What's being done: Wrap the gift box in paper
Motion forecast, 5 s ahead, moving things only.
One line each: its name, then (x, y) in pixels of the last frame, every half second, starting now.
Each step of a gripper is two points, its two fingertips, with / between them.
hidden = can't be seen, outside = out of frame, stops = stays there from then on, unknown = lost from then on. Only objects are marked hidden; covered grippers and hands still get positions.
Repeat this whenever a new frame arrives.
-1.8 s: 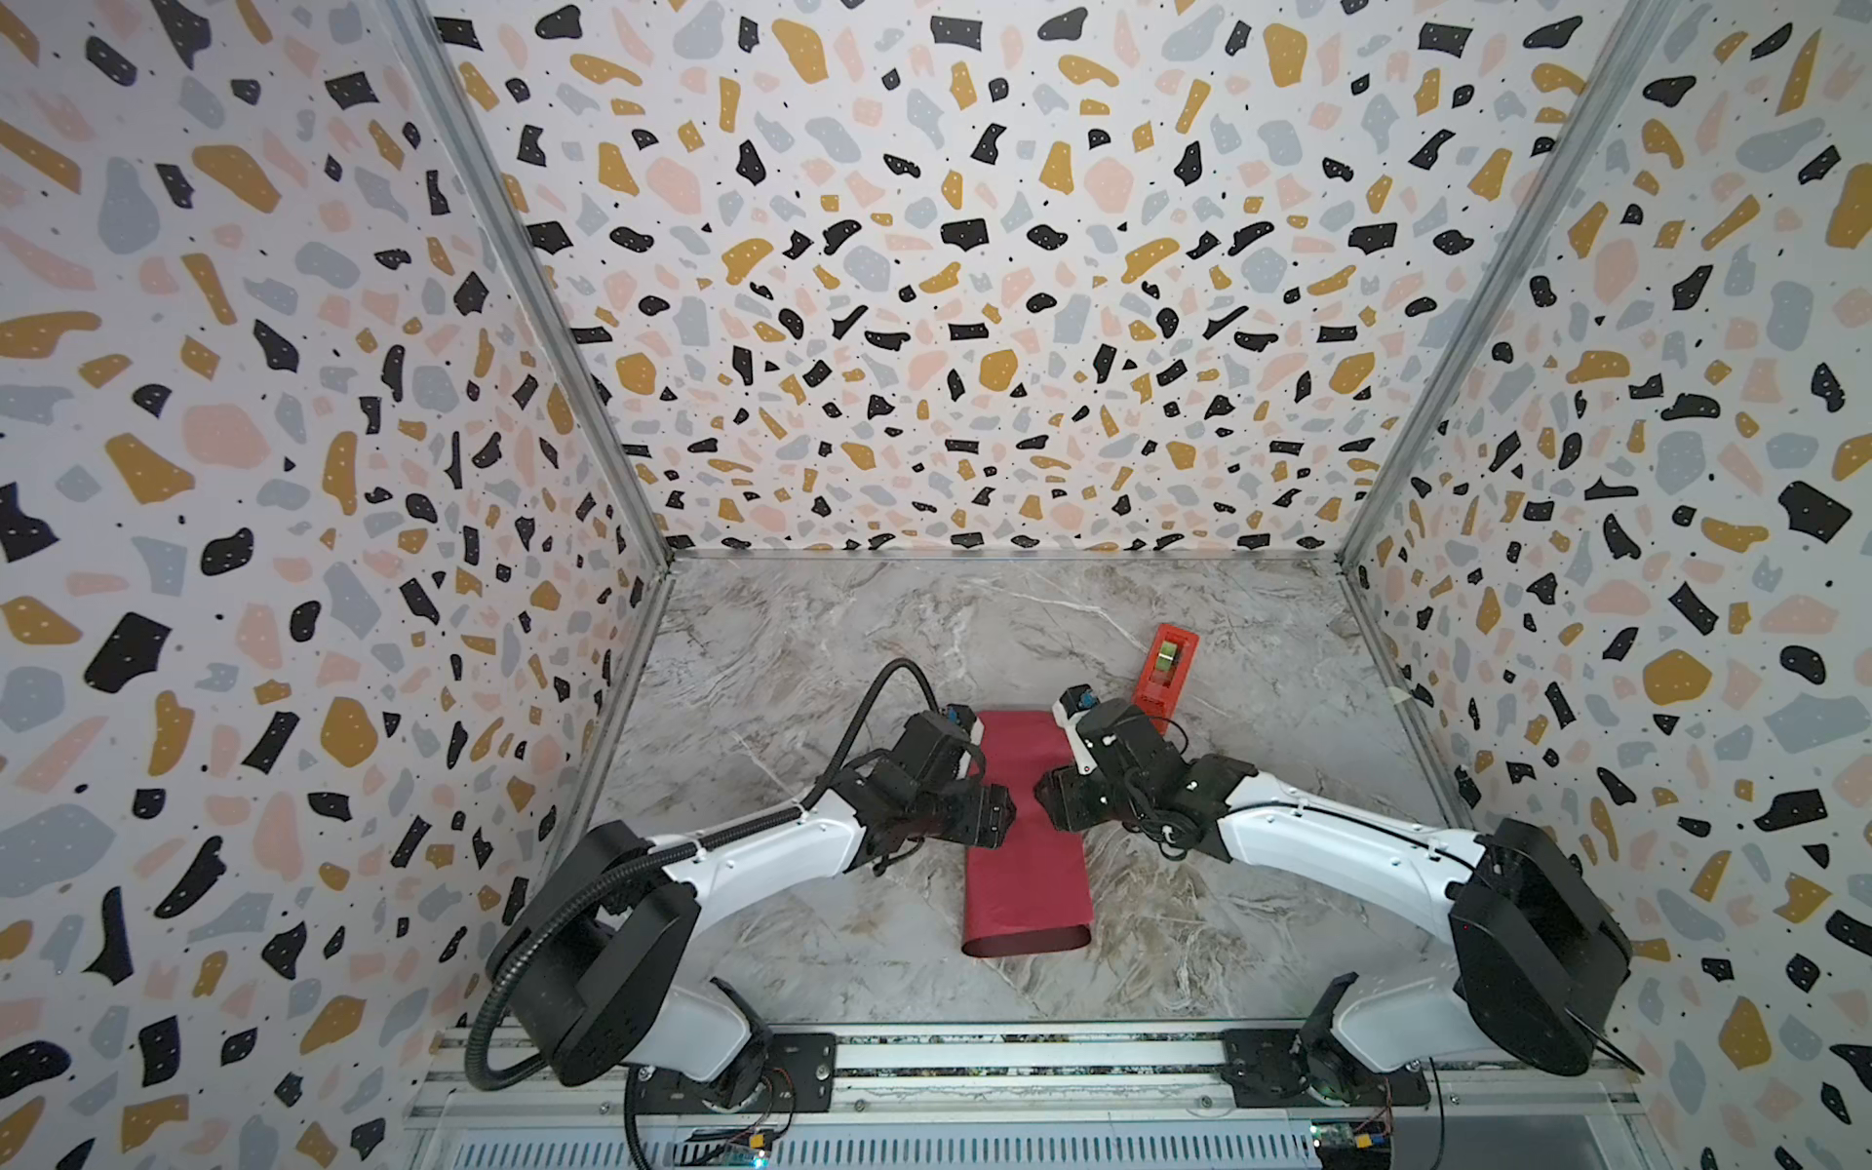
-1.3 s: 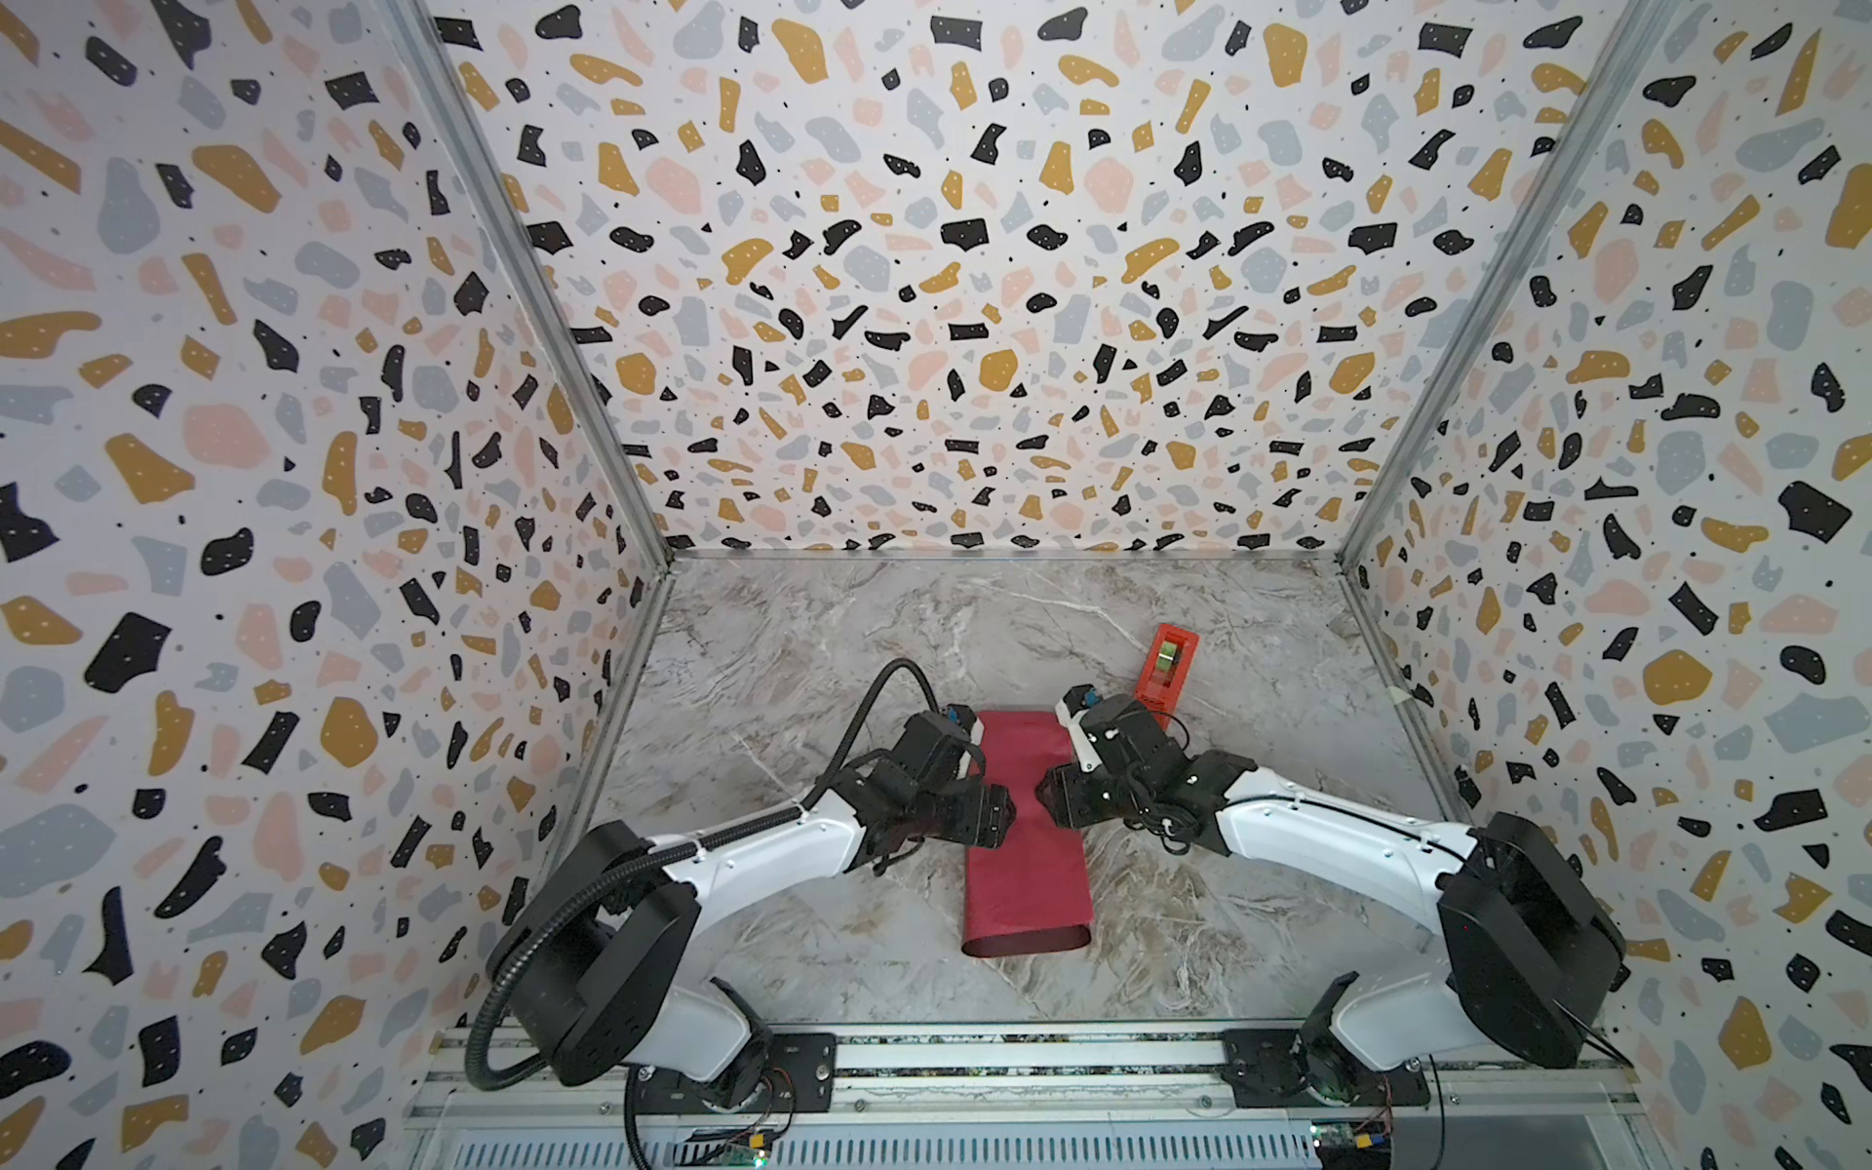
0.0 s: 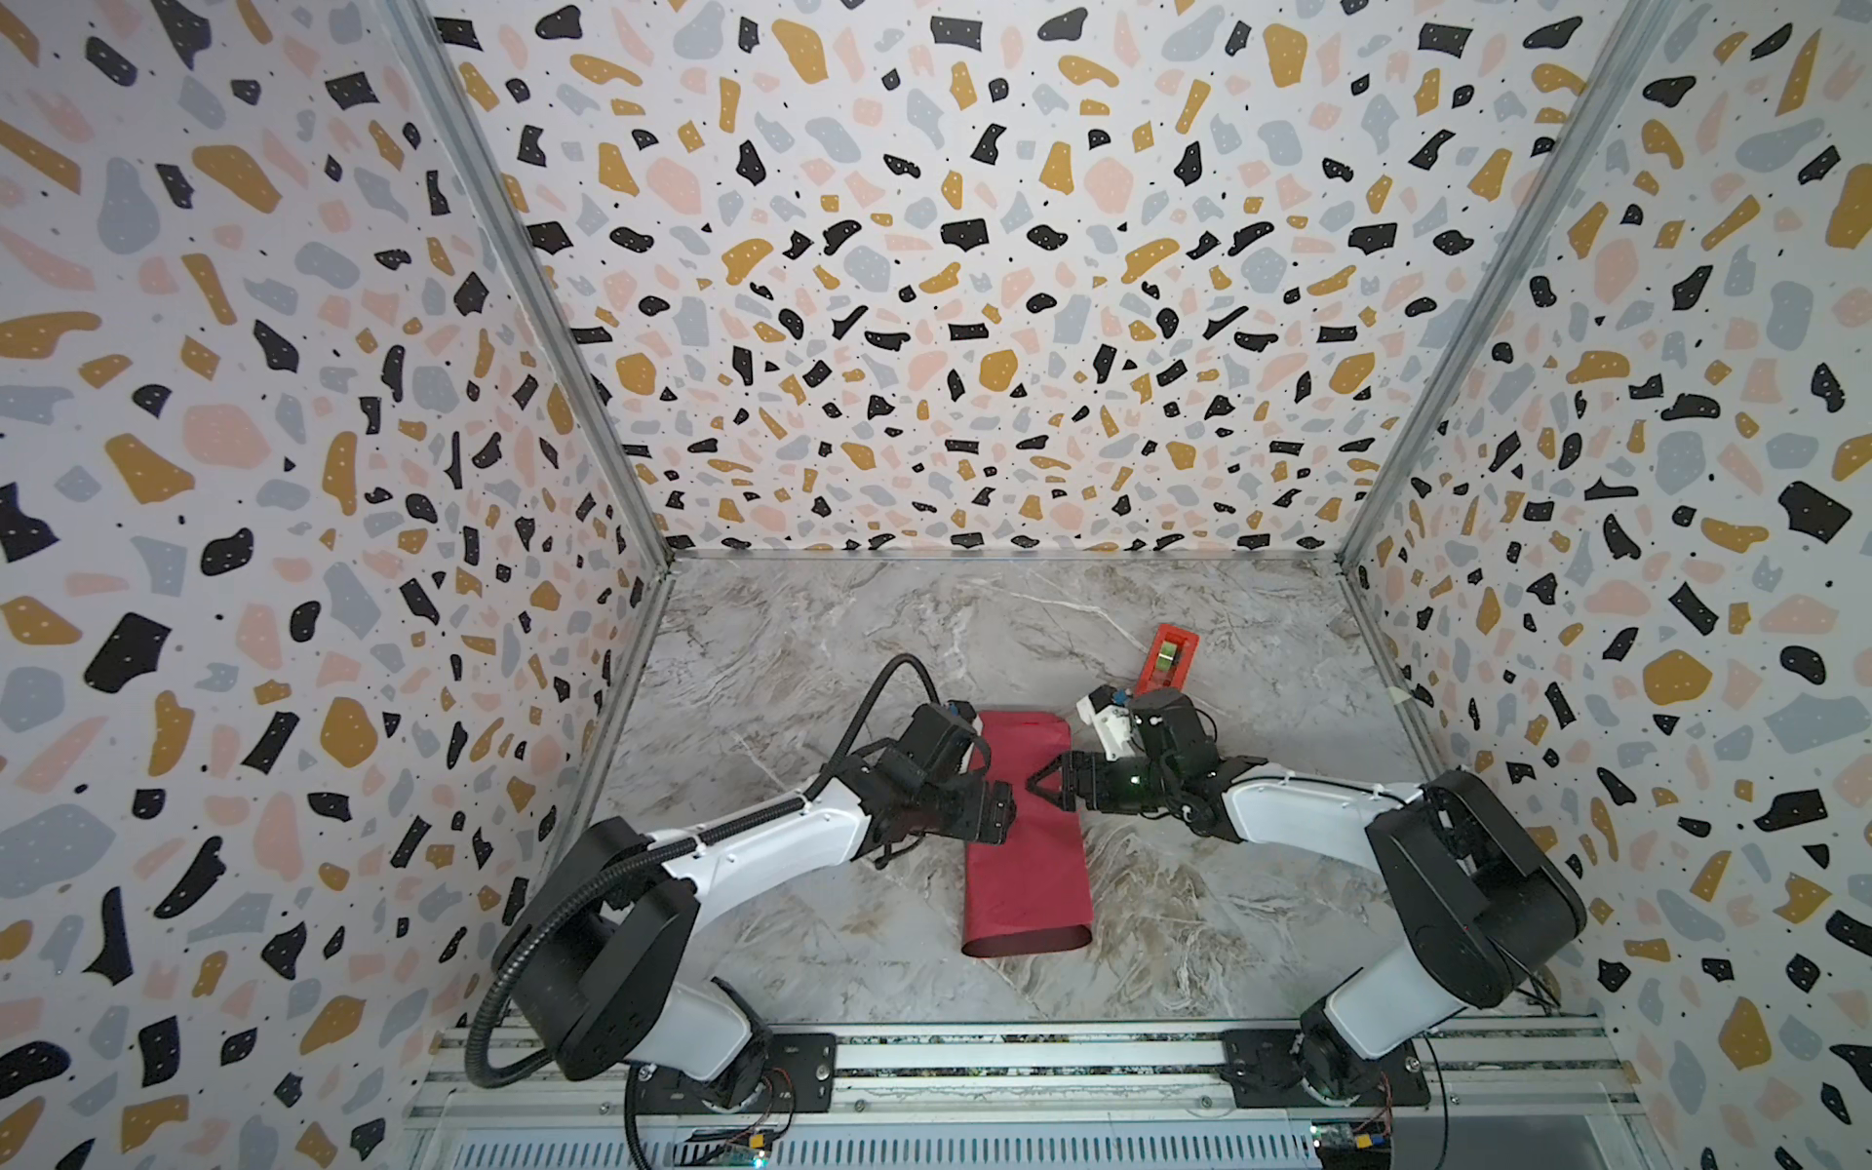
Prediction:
left gripper: (1012, 816)/(1012, 801) (1000, 796)/(1000, 784) (1009, 828)/(1006, 816) (1012, 784)/(1009, 772) (1010, 786)/(1007, 775) (1004, 817)/(1001, 805) (998, 855)/(995, 843) (994, 875)/(992, 863) stops
right gripper: (1027, 787)/(1030, 778) (1065, 763)/(1068, 755) (1035, 825)/(1038, 816) (1033, 763)/(1035, 755) (1033, 802)/(1035, 794) (1037, 832)/(1039, 823) (1042, 860)/(1045, 849) (1044, 873)/(1047, 862) stops

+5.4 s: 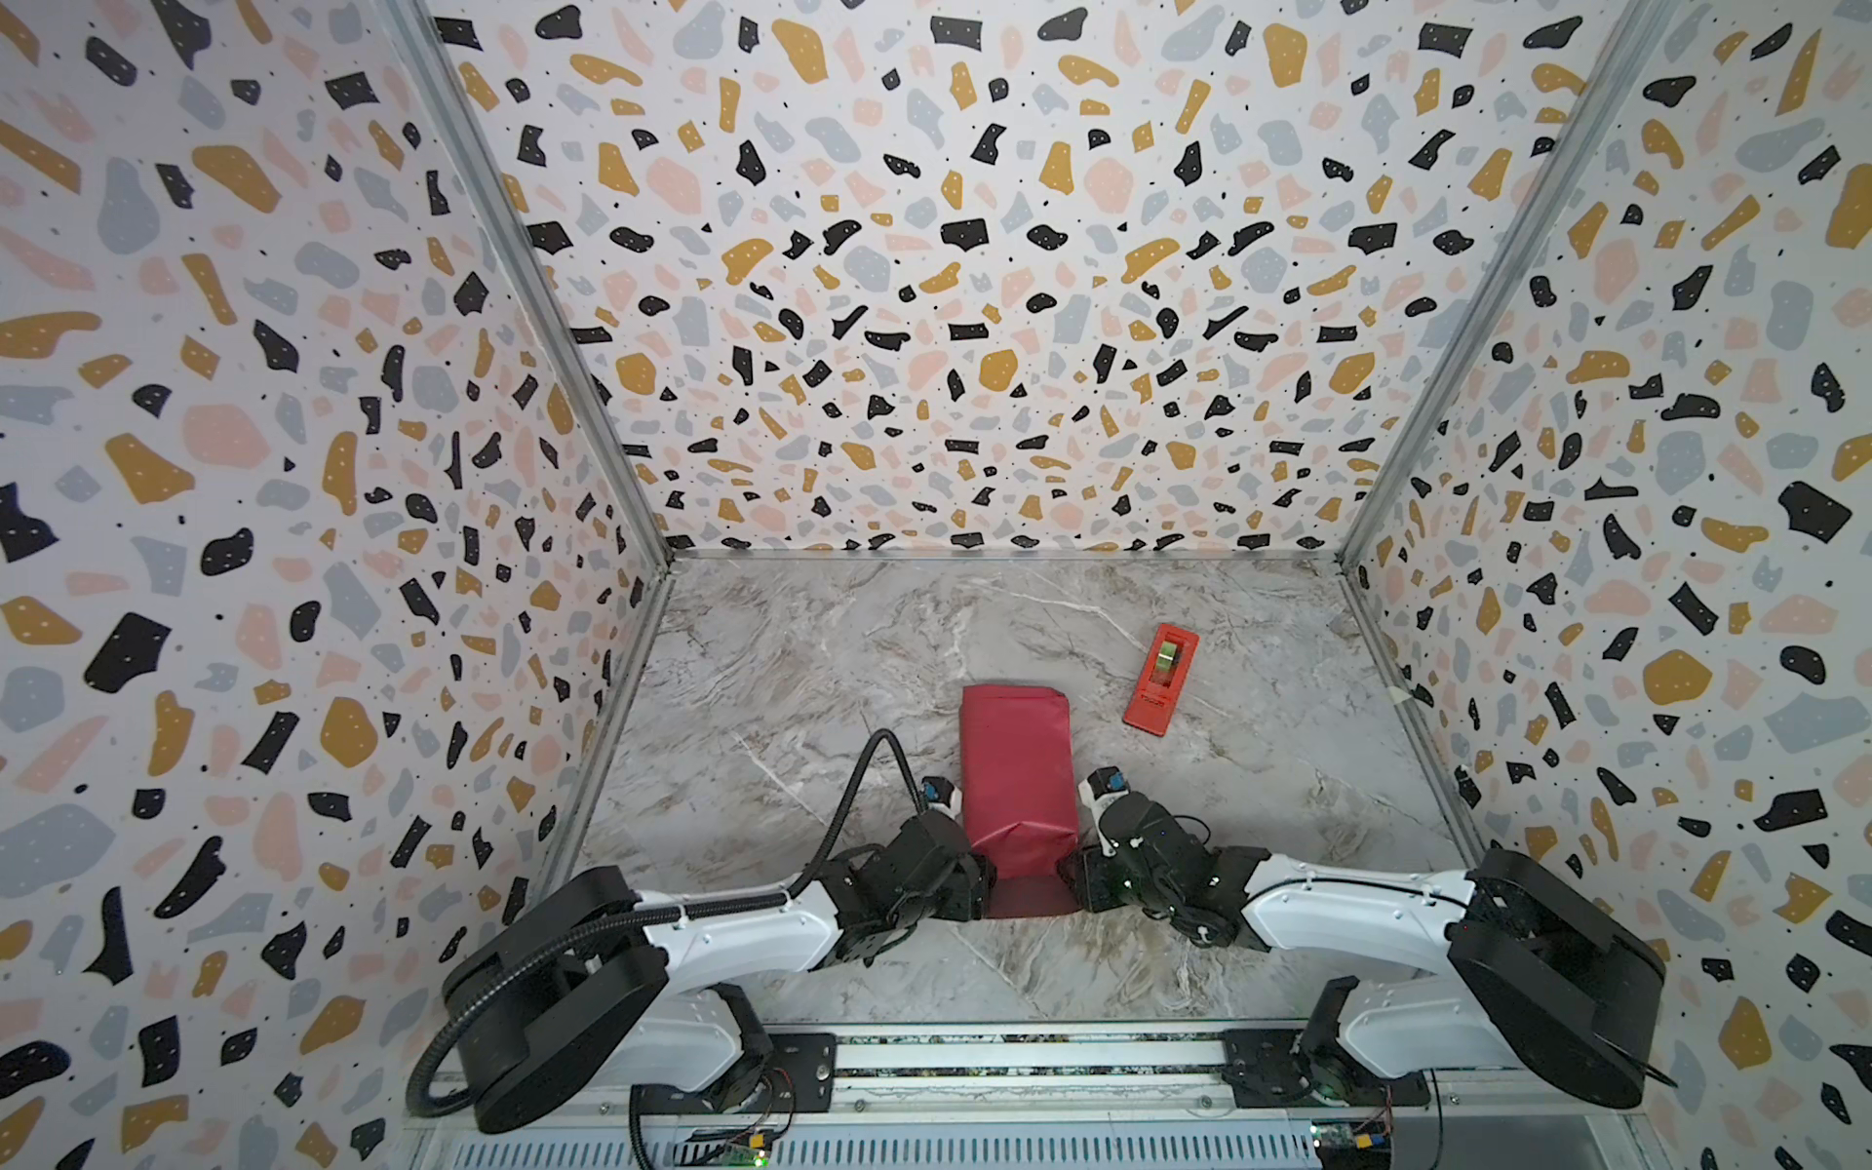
left gripper: (997, 880)/(994, 866) (1002, 863)/(997, 851) (1013, 839)/(1007, 827) (1001, 861)/(994, 851) (997, 870)/(988, 861) (995, 864)/(986, 855) (1004, 868)/(995, 859) (1008, 870)/(999, 861) (1010, 871)/(1001, 862) (1012, 872)/(1003, 863) (1001, 857)/(993, 845)

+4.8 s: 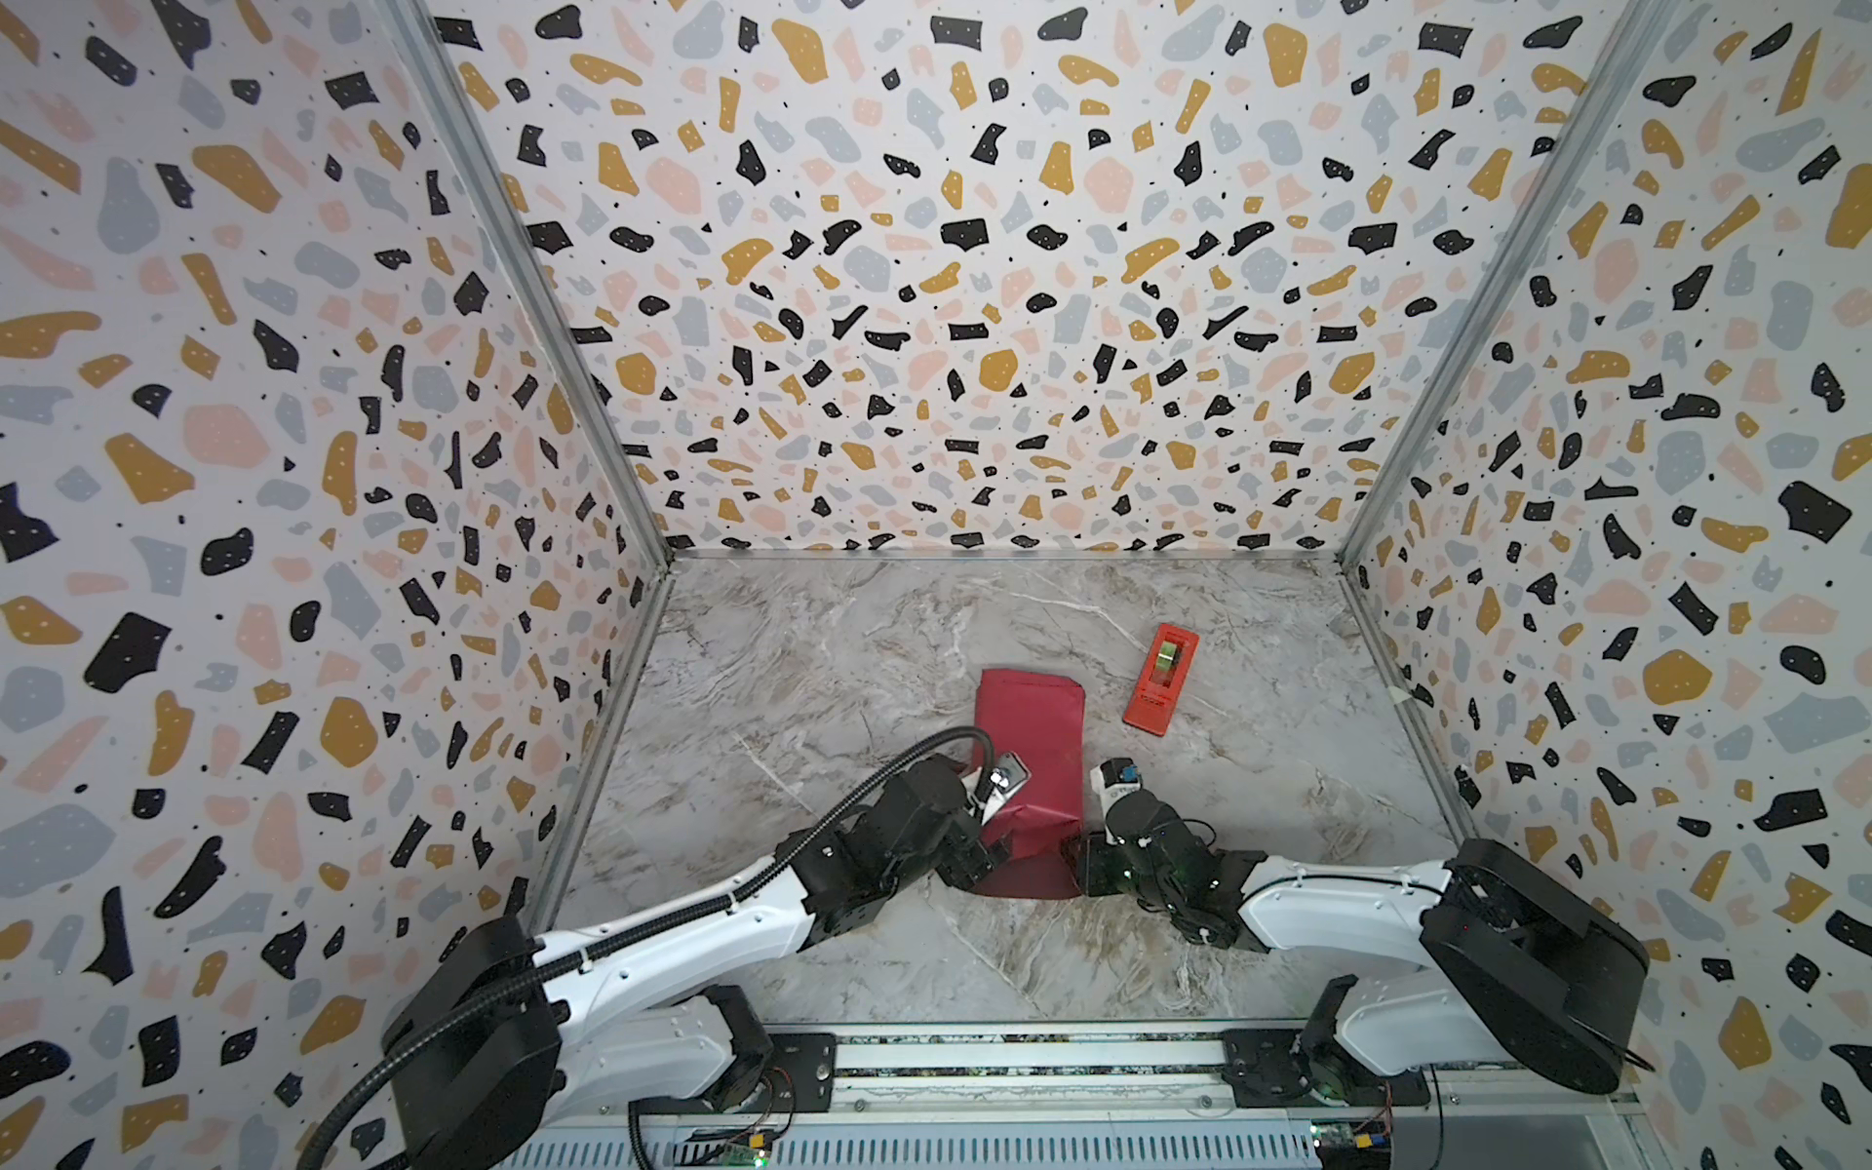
right gripper: (1062, 854)/(1065, 842) (1062, 854)/(1065, 842) (1062, 851)/(1065, 839) (1057, 840)/(1059, 828) (1051, 828)/(1054, 816) (1045, 817)/(1048, 806) (1034, 809)/(1037, 799) (1024, 801)/(1027, 793) stops

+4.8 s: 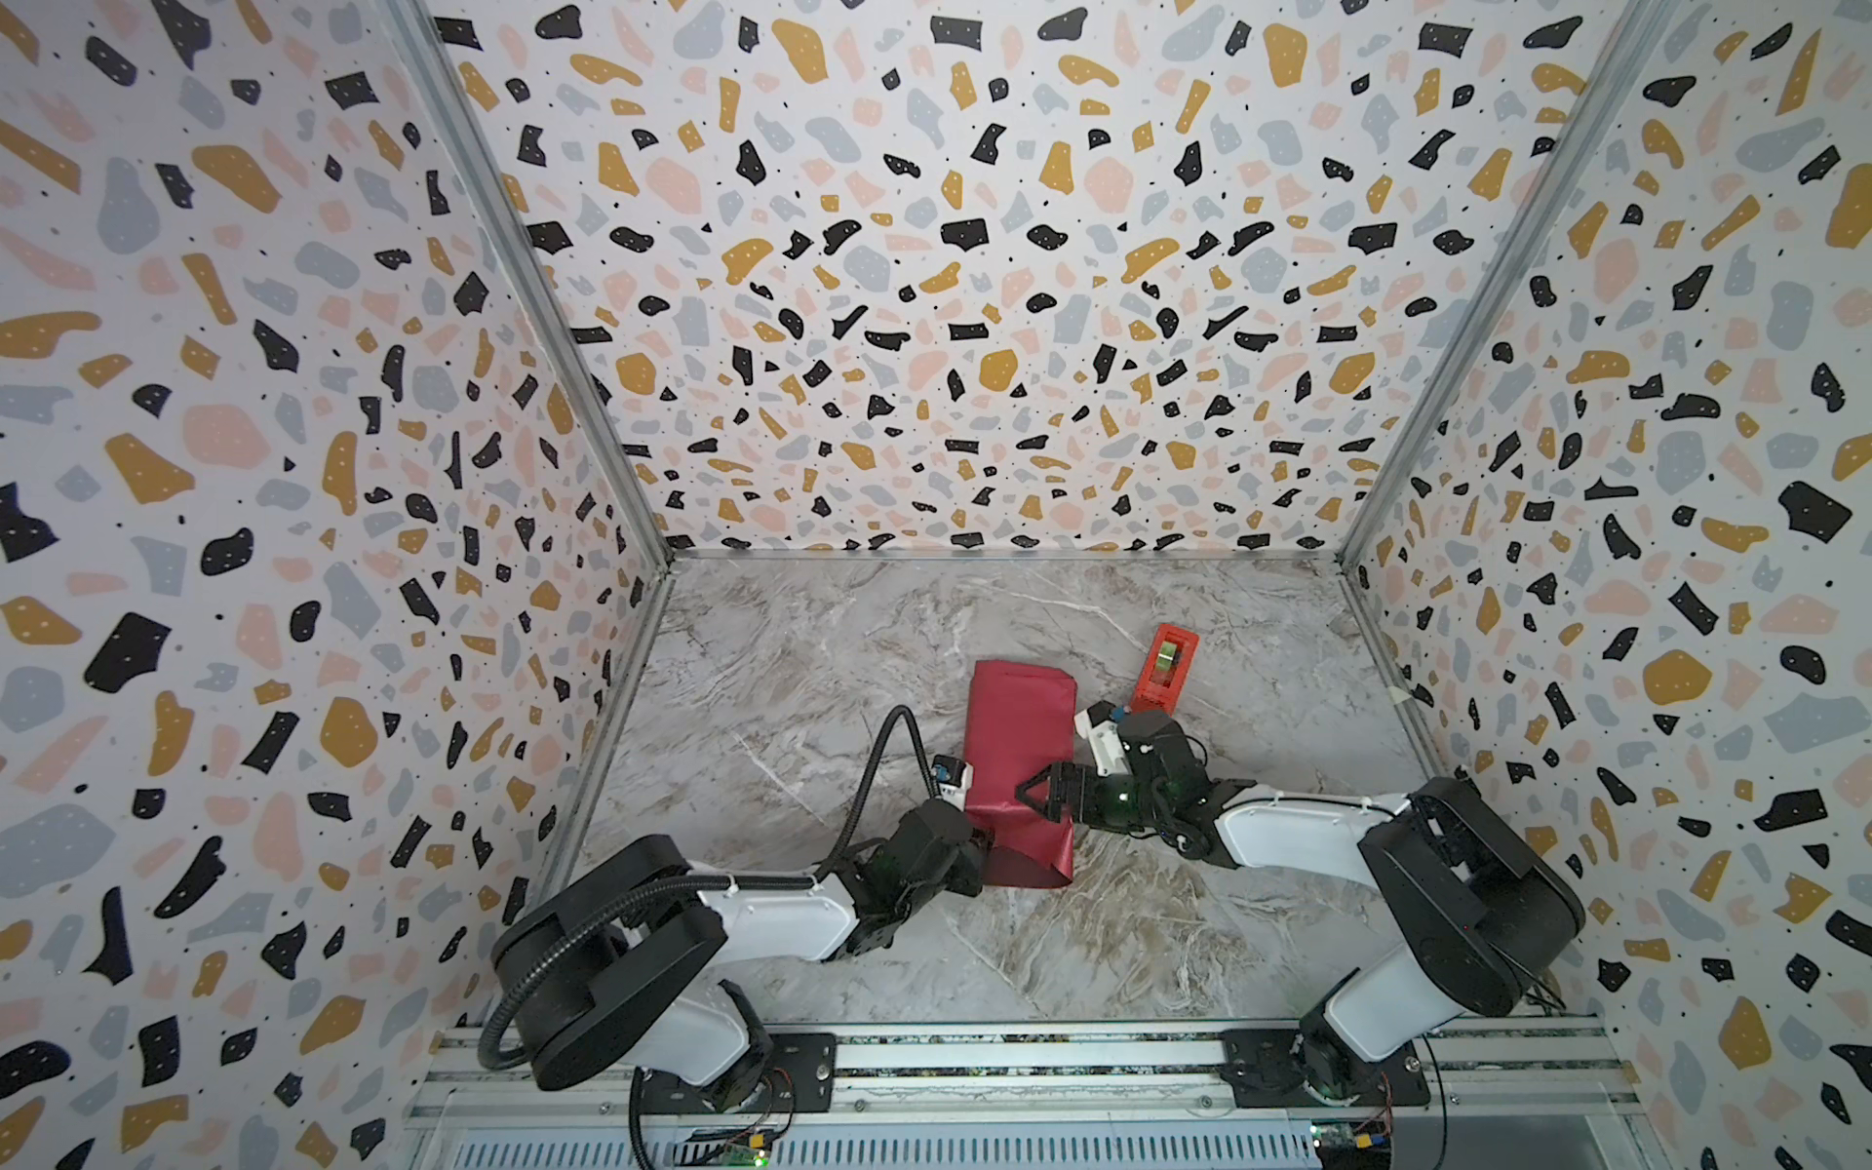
right gripper: (1015, 793)/(1018, 784) (1015, 793)/(1018, 784) (1015, 793)/(1018, 784) (1030, 783)/(1032, 774) (1042, 835)/(1045, 824) (1054, 844)/(1056, 832) stops

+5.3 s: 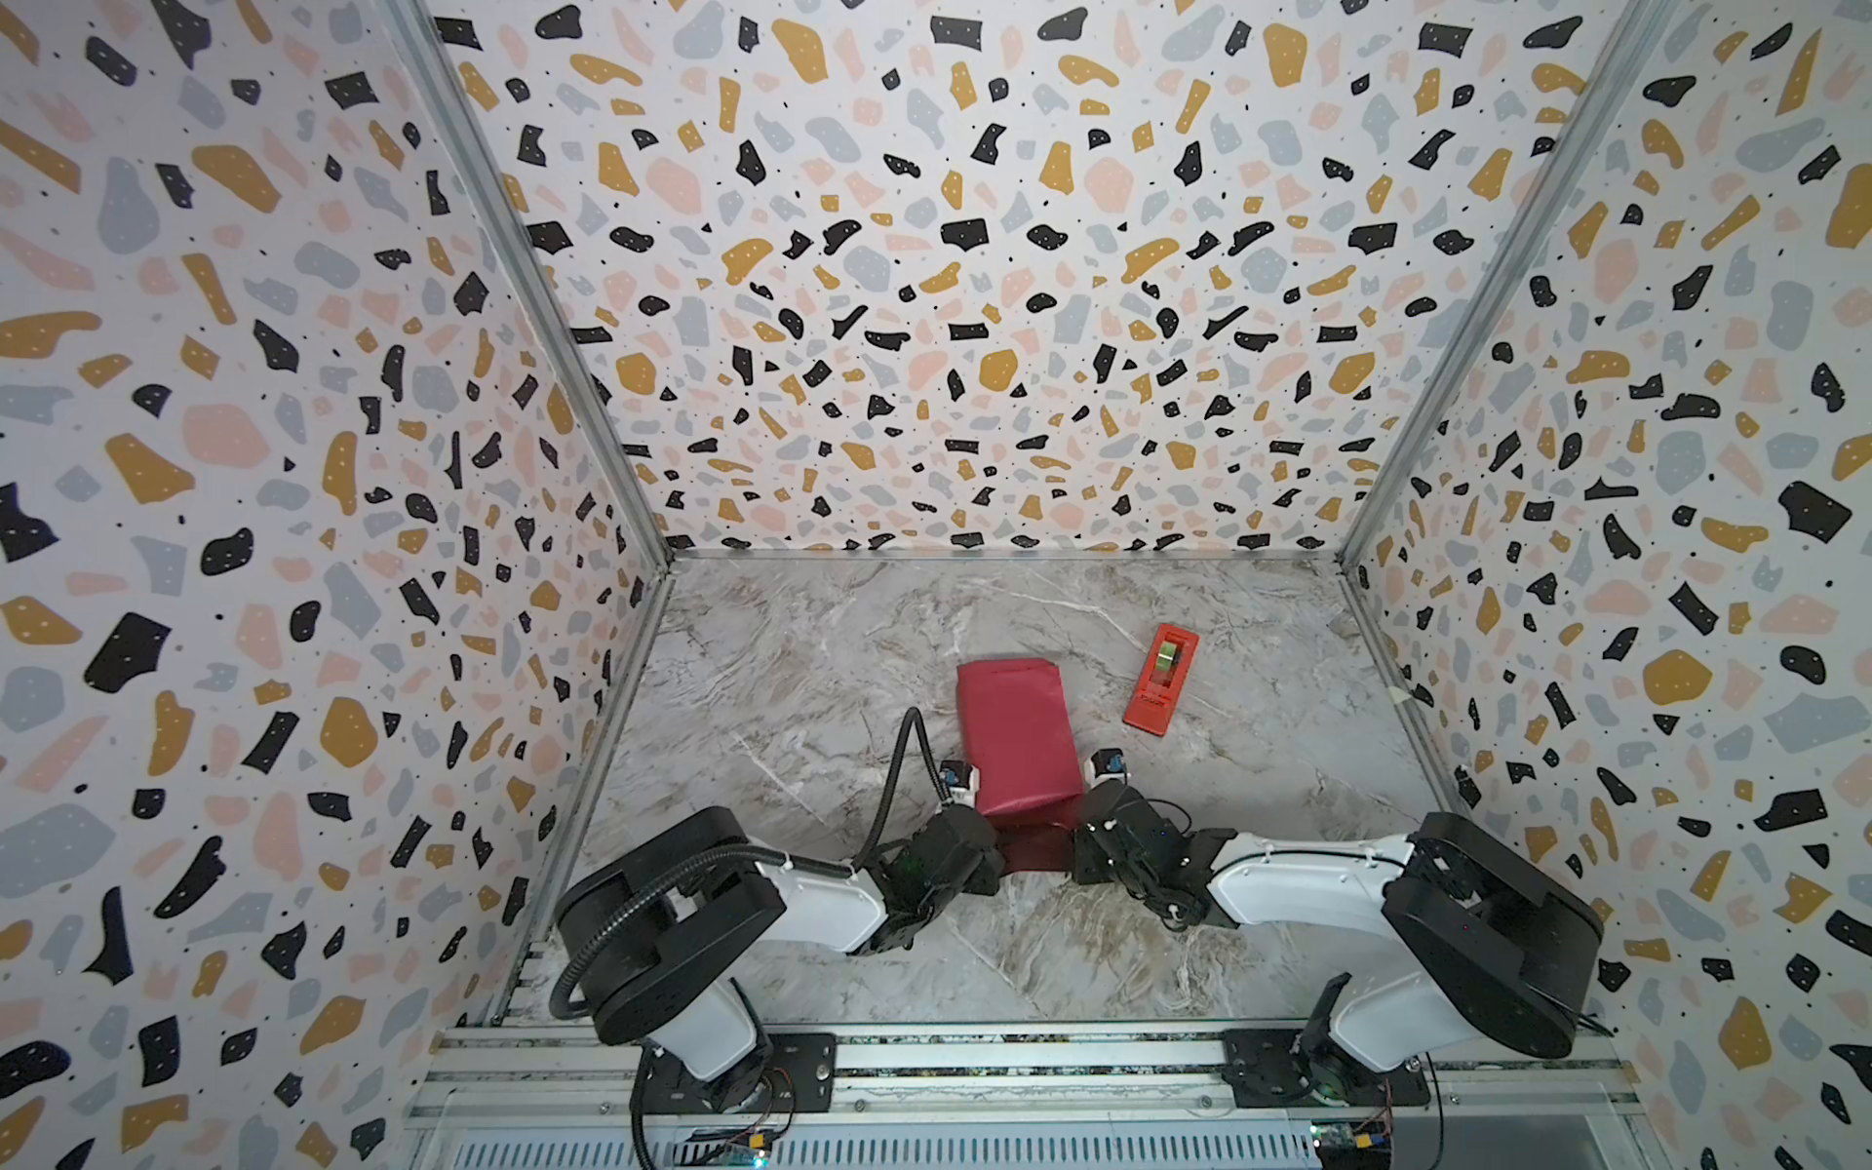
left gripper: (1003, 854)/(997, 842) (1003, 854)/(997, 842) (998, 852)/(992, 841) (991, 858)/(985, 846) (999, 858)/(993, 846) (1005, 852)/(999, 841) (997, 839)/(989, 828) (1025, 799)/(1016, 787) (1037, 759)/(1031, 748) stops

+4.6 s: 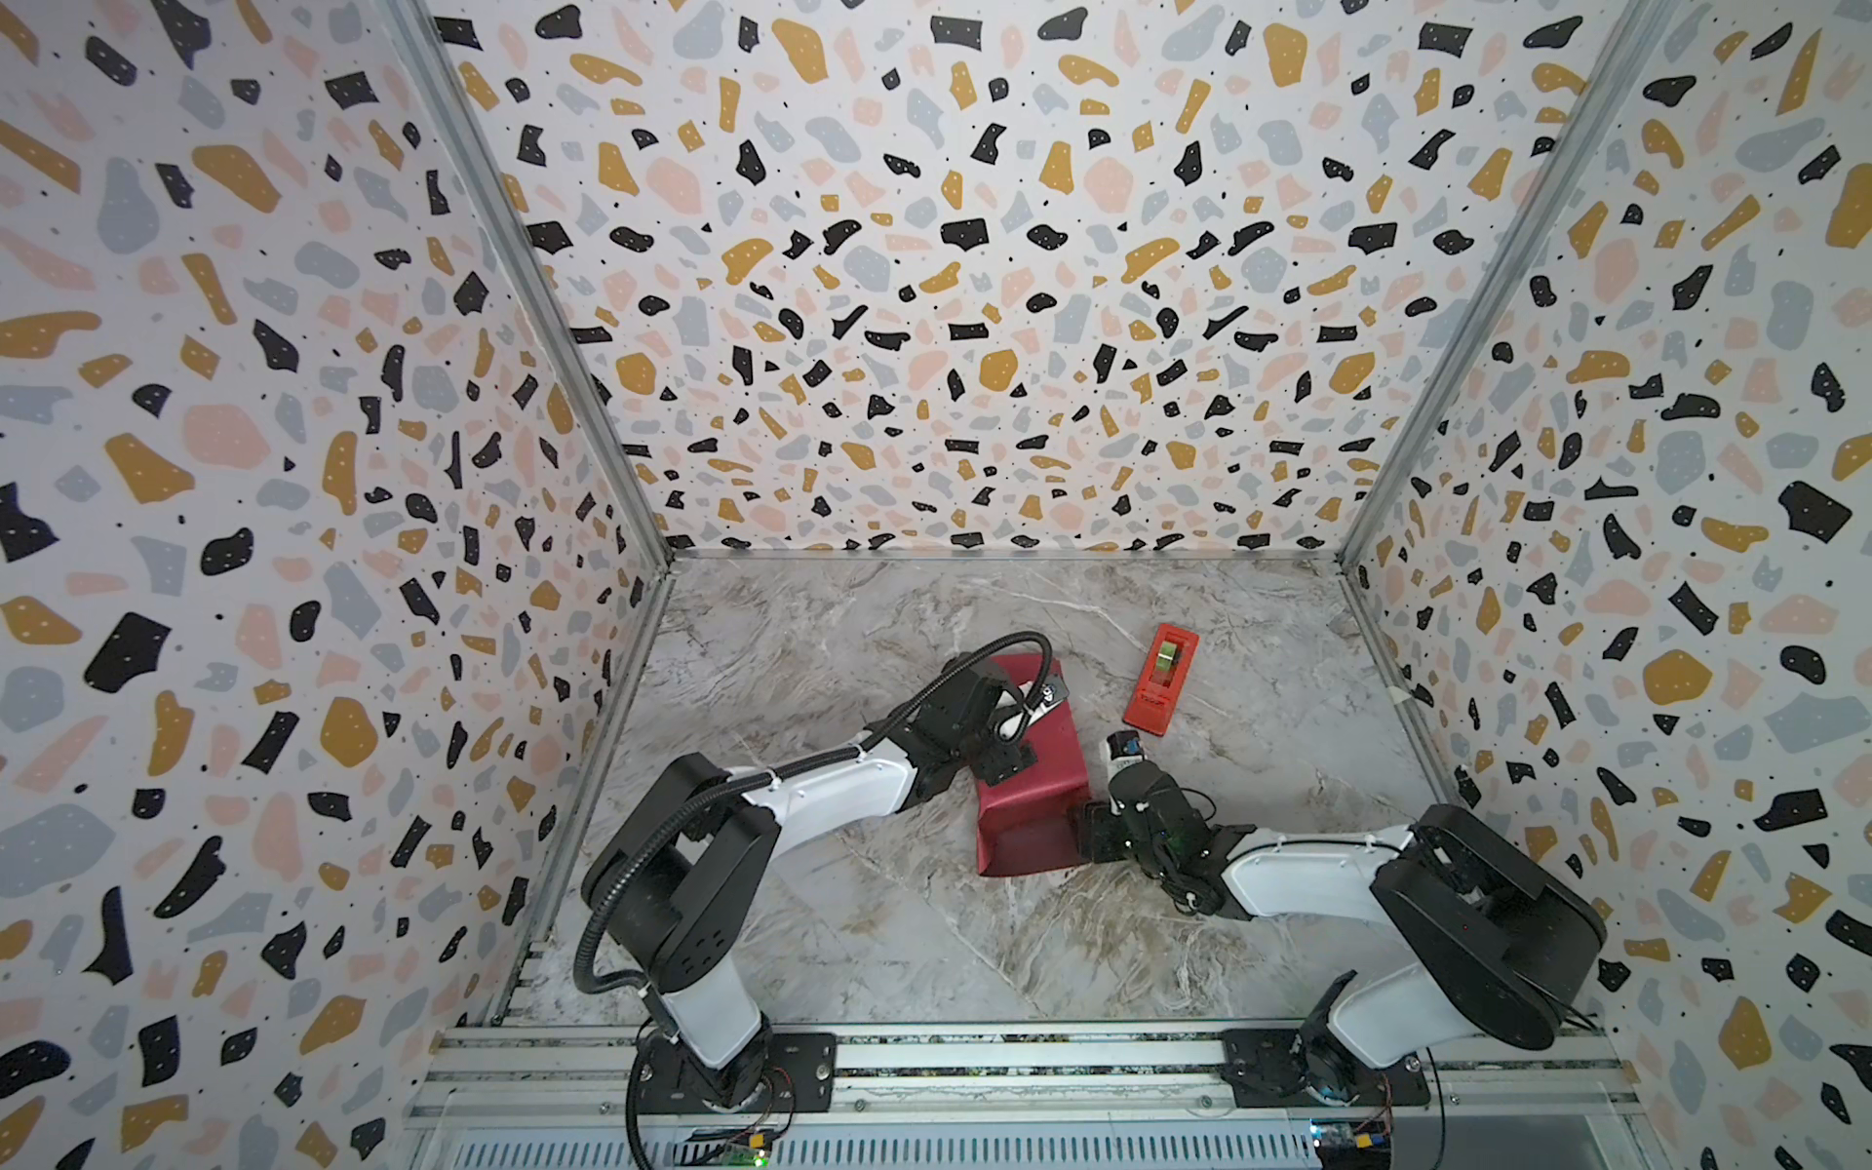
left gripper: (1033, 763)/(1027, 752) (1033, 763)/(1027, 752) (1033, 763)/(1027, 752) (1033, 763)/(1027, 752) (1033, 763)/(1027, 752) (1037, 761)/(1031, 749) (1031, 788)/(1025, 776) (1023, 822)/(1015, 810) (1014, 856)/(1005, 844) (1017, 858)/(1008, 846) (998, 798)/(989, 787)
right gripper: (1071, 828)/(1073, 816) (1073, 828)/(1076, 816) (1073, 827)/(1076, 815) (1073, 825)/(1076, 814) (1083, 837)/(1086, 825) (1081, 837)/(1083, 825) (1085, 837)/(1088, 826) (1092, 837)/(1095, 827) (1098, 837)/(1101, 828) (1104, 834)/(1107, 823) (1088, 785)/(1093, 776)

